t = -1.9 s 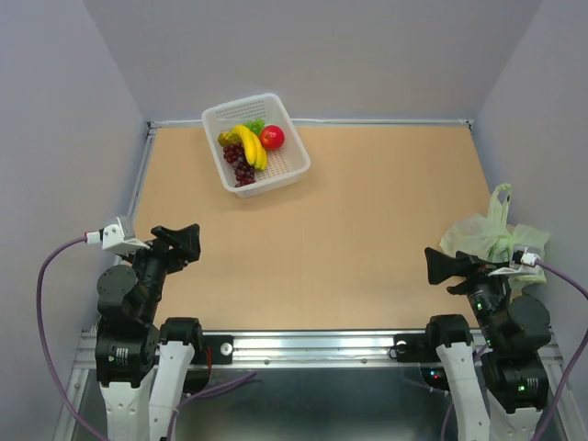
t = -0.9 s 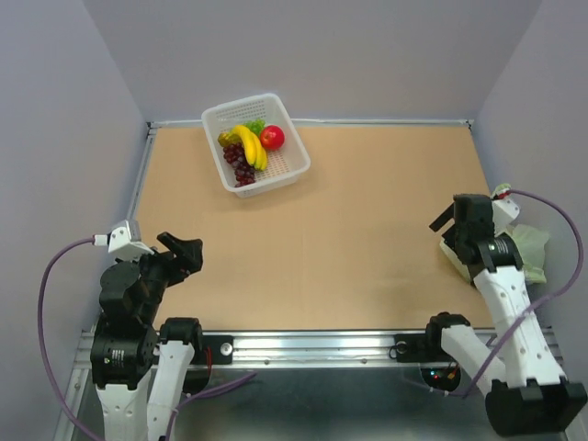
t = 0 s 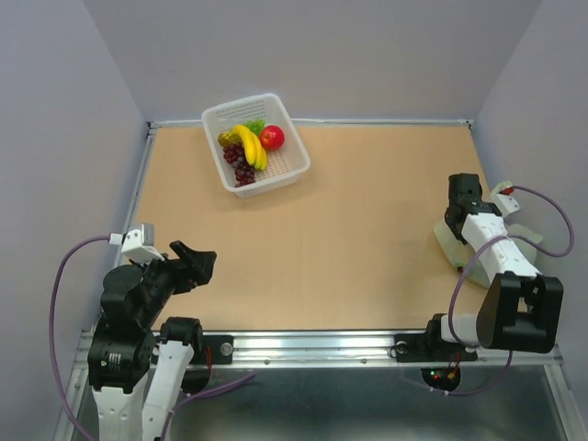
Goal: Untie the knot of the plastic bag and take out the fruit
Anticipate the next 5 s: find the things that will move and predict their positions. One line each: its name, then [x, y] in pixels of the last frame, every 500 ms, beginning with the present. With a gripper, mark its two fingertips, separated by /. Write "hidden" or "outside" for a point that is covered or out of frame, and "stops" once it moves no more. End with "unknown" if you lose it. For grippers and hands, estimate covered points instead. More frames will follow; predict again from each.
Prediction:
light green plastic bag: [487, 247] [358, 226] [301, 246] [310, 243] [309, 245] [317, 243] [317, 228] [315, 224] [315, 225] [314, 228] [311, 229]
robot's left gripper: [189, 258]/[215, 251] [204, 251]/[228, 243] [225, 253]/[245, 246] [274, 259]/[296, 255] [284, 249]/[298, 244] [291, 248]/[291, 248] [249, 219]/[249, 219] [254, 202]/[282, 205] [269, 201]/[298, 209] [277, 193]/[304, 204] [303, 198]/[321, 210]
robot's right gripper: [465, 233]/[465, 233] [343, 240]/[343, 240] [280, 259]/[308, 249] [300, 192]/[325, 188] [303, 213]/[309, 212] [333, 205]/[333, 205] [389, 191]/[392, 192] [346, 213]/[367, 204] [339, 215]/[357, 200] [349, 218]/[349, 218] [349, 216]/[349, 216]

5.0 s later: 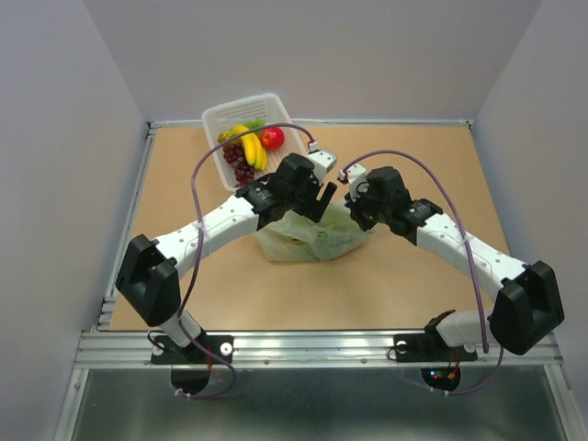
light green plastic bag: [311, 231] [305, 213] [306, 225] [305, 232] [303, 237] [303, 239] [307, 240] [313, 230] [320, 217] [322, 221] [320, 222]
robot's left gripper: [301, 194]/[324, 209] [280, 179]/[280, 179] [245, 206]/[245, 206] [248, 222]/[248, 222] [246, 224]/[246, 224] [245, 228]/[245, 228] [247, 228]/[247, 228] [247, 230]/[248, 230] [250, 203]/[250, 203] [253, 177]/[278, 174] [304, 196]/[330, 202]
robot's right gripper: [349, 216]/[349, 216] [363, 212]/[363, 212] [381, 204]/[388, 206] [323, 181]/[350, 173] [324, 224]/[344, 219] [348, 268]/[369, 263] [308, 215]/[331, 202] [305, 248]/[315, 239] [370, 185]/[370, 185] [360, 207]/[360, 207] [353, 204]/[353, 204]

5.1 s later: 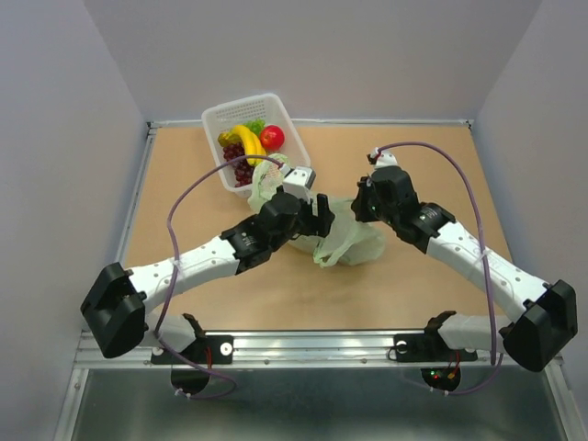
yellow-green mango: hidden [305, 223] [300, 213] [296, 212] [295, 213] [300, 216] [303, 214] [307, 210] [309, 210] stops
red fruit: hidden hidden [326, 197] [322, 197] [322, 197] hidden hidden hidden hidden [323, 212] hidden
robot's left gripper: [308, 208]/[332, 214] [295, 252]/[298, 252] [280, 245]/[288, 244] [284, 208]/[306, 208] [278, 200]/[300, 199] [277, 200]/[299, 200] [277, 198]/[297, 192] [281, 182]/[300, 175] [287, 186]/[308, 188] [303, 215]/[323, 224] [313, 225]/[332, 235]
robot's right gripper: [352, 204]/[352, 204] [371, 181]/[371, 181] [376, 175]/[391, 177] [330, 188]/[349, 179] [320, 178]/[345, 164] [311, 211]/[328, 199] [330, 275]/[336, 272] [338, 294]/[350, 290] [323, 220]/[348, 212] [345, 199]/[372, 195] [340, 213]/[351, 209]

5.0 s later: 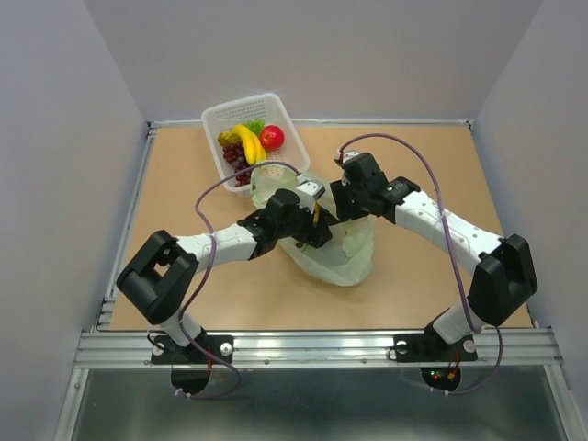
light green plastic bag: [322, 231] [323, 229] [328, 233] [334, 230] [330, 230] [332, 238] [324, 246] stops
green avocado: hidden hidden [320, 243] [323, 245] [327, 246] [323, 243] [324, 250] [321, 252] hidden hidden [287, 114]
yellow-green mango: [311, 213] [304, 211] [307, 221] [312, 226] [300, 221] hidden [307, 227] hidden hidden hidden [306, 227]
red fruit: hidden [324, 206] [323, 208] [323, 209] [319, 207] [324, 214] [321, 223] hidden hidden hidden [322, 220]
robot's left gripper: [314, 225]/[332, 235] [335, 259]/[335, 259] [335, 262]/[335, 262] [334, 301]/[340, 311] [322, 249]/[347, 269] [313, 238]/[339, 250] [295, 241]/[320, 243] [309, 240]/[334, 240] [310, 252]/[333, 253] [317, 226]/[342, 229] [267, 124]/[293, 118]
robot's right gripper: [340, 213]/[350, 209] [357, 195]/[357, 195] [356, 192]/[356, 192] [362, 191]/[363, 191] [340, 187]/[367, 190] [364, 244]/[374, 246] [376, 262]/[376, 262] [374, 265]/[374, 265] stops

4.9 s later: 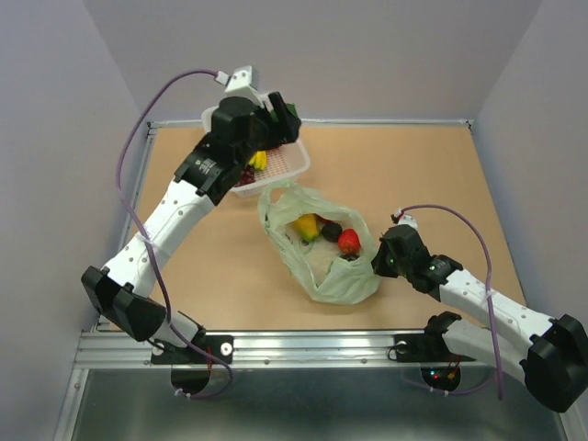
light green plastic bag: [322, 244] [322, 244] [322, 244] [322, 244] [323, 246] [332, 250] [331, 249] [334, 248] [333, 248] [334, 245] [334, 243]
green avocado: [287, 114] hidden [279, 163] [277, 159] stops
red strawberry: [348, 242] [348, 242] [348, 242] [348, 242] [350, 244] [350, 250] hidden hidden hidden hidden [287, 129]
robot's left gripper: [274, 127]/[300, 122] [255, 138]/[277, 133] [253, 142]/[279, 137] [270, 158]/[302, 161] [319, 225]/[347, 237] [338, 232]/[365, 242] [338, 240]/[364, 250] [342, 244]/[367, 253] [348, 241]/[367, 248] [335, 238]/[355, 246] [307, 158]/[329, 162]
robot's right gripper: [371, 263]/[371, 263] [371, 263]/[371, 263] [371, 264]/[371, 264] [372, 263]/[372, 263] [372, 260]/[372, 260] [374, 279]/[374, 279] [376, 275]/[376, 275] [376, 277]/[376, 277] [376, 277]/[376, 277] [380, 272]/[380, 272] [381, 268]/[381, 268]

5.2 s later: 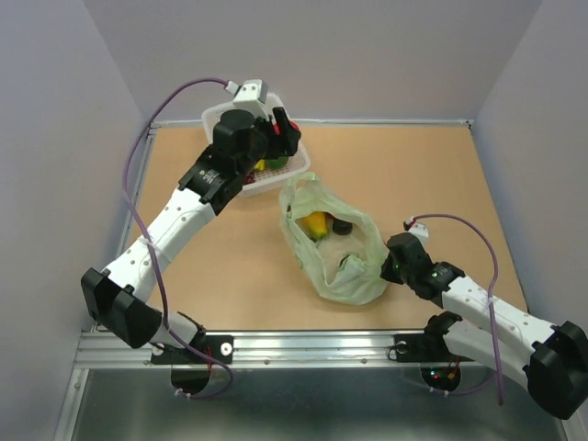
light green plastic bag: [334, 243] [334, 242] [334, 242] [336, 242] [335, 243] [335, 251] [330, 241] [325, 230] stops
red strawberry: [287, 129] [245, 162] [268, 173] hidden [265, 174] stops
yellow-green mango: [313, 225] [313, 224] [313, 224] [315, 224] [318, 222] hidden [312, 218] [309, 211] stops
robot's left gripper: [275, 133]/[298, 132] [235, 158]/[258, 153] [232, 157]/[260, 152] [273, 180]/[304, 187] [307, 214]/[336, 227] [333, 233]/[360, 249] [335, 246]/[358, 257] [339, 261]/[344, 263] [336, 269]/[340, 271] stops
robot's right gripper: [381, 267]/[381, 267] [379, 264]/[379, 264] [377, 265]/[380, 266] [365, 228]/[383, 229] [364, 262]/[369, 262] [372, 288]/[372, 288] [366, 279]/[366, 279] [361, 263]/[365, 265] [354, 256]/[366, 260] [346, 256]/[356, 259] [350, 271]/[350, 271]

